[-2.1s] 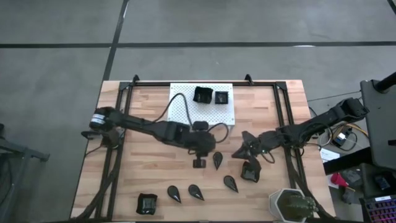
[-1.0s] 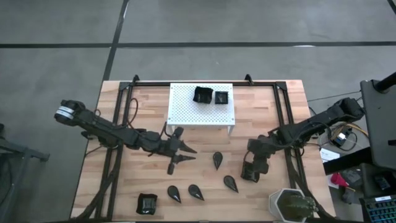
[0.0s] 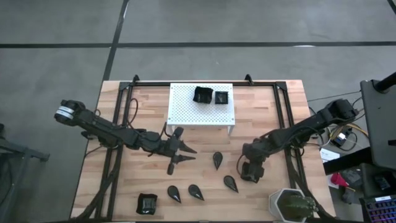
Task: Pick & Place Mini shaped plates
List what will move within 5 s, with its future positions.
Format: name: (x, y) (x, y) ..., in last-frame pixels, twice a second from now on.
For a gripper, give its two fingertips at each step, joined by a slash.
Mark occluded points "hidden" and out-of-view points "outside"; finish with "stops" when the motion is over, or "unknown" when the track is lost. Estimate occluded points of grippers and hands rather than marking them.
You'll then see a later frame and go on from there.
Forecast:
black square mini plate: (251, 172) (251, 172) (244, 173) (235, 169) (230, 163) stops
robot's left gripper: (197, 153)/(196, 157) (197, 153)/(196, 157) (196, 153)/(195, 157) (198, 155)/(197, 160) (209, 158)/(207, 163) (219, 160)/(217, 164) (219, 158)/(217, 162) (220, 159)/(218, 162) stops
robot's right gripper: (250, 166)/(250, 164) (251, 167)/(251, 165) (249, 167)/(249, 167) (237, 165)/(237, 165) (234, 156)/(234, 156) stops

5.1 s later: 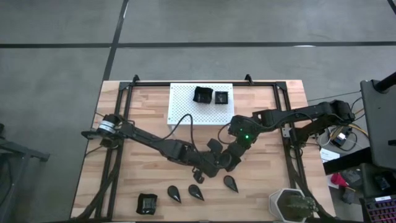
black square mini plate: (230, 160) (228, 161) (225, 160) (216, 146) (209, 125) (205, 102) (204, 94) stops
robot's left gripper: (221, 163)/(220, 166) (221, 164)/(221, 164) (219, 162)/(219, 162) (213, 159)/(213, 159) (202, 128)/(202, 128) (199, 101)/(199, 101) (201, 97)/(201, 97) (199, 98)/(199, 99) (199, 96)/(199, 100) (193, 104)/(193, 110) (174, 137)/(173, 142)
robot's right gripper: (233, 156)/(233, 156) (233, 156)/(233, 156) (227, 156)/(228, 154) (225, 144)/(227, 140) (223, 140)/(224, 135) (221, 137)/(222, 132) (221, 137)/(222, 132) (221, 137)/(222, 132) (221, 137)/(221, 133) stops

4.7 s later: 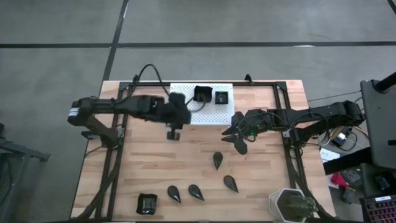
black square mini plate: (147, 204) (147, 204) (147, 204) (147, 204) (147, 204) (147, 204) (147, 202) (157, 188) (171, 163) (186, 122) (196, 95)
robot's left gripper: (186, 116)/(186, 121) (168, 152)/(166, 157) (155, 177)/(154, 182) (153, 190)/(152, 195) (150, 194)/(149, 198) (149, 194)/(148, 199) (150, 195)/(150, 195) (156, 182)/(156, 182) (170, 153)/(170, 153) (182, 115)/(182, 115) (187, 89)/(187, 89)

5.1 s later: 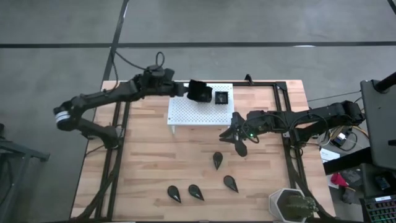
robot's left gripper: (190, 88)/(190, 88) (194, 88)/(194, 88) (193, 87)/(194, 87) (192, 87)/(195, 87) (193, 89)/(196, 89) (192, 90)/(195, 92) (196, 106)/(196, 106) (197, 135)/(197, 135) (192, 151)/(192, 151) (194, 156)/(194, 156) (193, 156)/(193, 156)
robot's right gripper: (219, 140)/(219, 137) (220, 140)/(220, 138) (221, 141)/(221, 139) (221, 141)/(221, 139) (221, 141)/(221, 139) (221, 141)/(221, 139) (221, 141)/(221, 139) (225, 150)/(225, 148) (228, 157)/(227, 155) (223, 164)/(222, 162) (223, 166)/(223, 165)

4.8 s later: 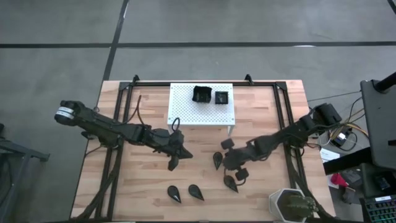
black teardrop mini plate: (218, 160) (218, 160) (218, 160) (218, 160) (218, 160) (218, 160) (217, 160) (216, 160) (212, 168) (207, 170) (203, 172)
robot's left gripper: (193, 156)/(193, 156) (193, 156)/(193, 156) (193, 155)/(193, 155) (193, 155)/(193, 155) (193, 155)/(193, 155) (194, 155)/(194, 155) (194, 156)/(194, 156) (194, 155)/(194, 155) (196, 157)/(195, 159) (197, 161)/(194, 166) (197, 165)/(194, 169)
robot's right gripper: (222, 165)/(222, 163) (223, 165)/(221, 162) (223, 166)/(221, 162) (222, 165)/(220, 162) (221, 164)/(219, 162) (221, 163)/(220, 162) (220, 163)/(220, 162) (218, 163)/(218, 163) (215, 172)/(215, 172) (212, 182)/(211, 182) (207, 178)/(207, 178)

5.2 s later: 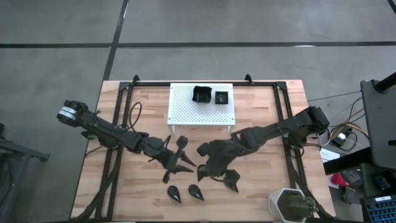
black teardrop mini plate: (202, 172) (200, 171) (198, 170) (197, 170) (196, 167) (189, 154) (181, 136) (179, 123) (178, 118) (179, 113) (181, 110)
robot's left gripper: (196, 166)/(194, 171) (196, 167)/(194, 171) (195, 168)/(193, 173) (194, 171)/(194, 171) (195, 169)/(195, 169) (186, 153)/(186, 153) (180, 134)/(180, 134) (177, 125)/(177, 125) (176, 122)/(176, 122) (177, 118)/(177, 118) (178, 110)/(178, 110)
robot's right gripper: (206, 176)/(206, 176) (203, 174)/(203, 174) (202, 174)/(202, 174) (202, 173)/(202, 173) (202, 174)/(198, 170) (206, 175)/(201, 168) (204, 176)/(200, 171) (200, 176)/(199, 175) (205, 173)/(205, 173) (208, 171)/(208, 171) (208, 171)/(208, 171)

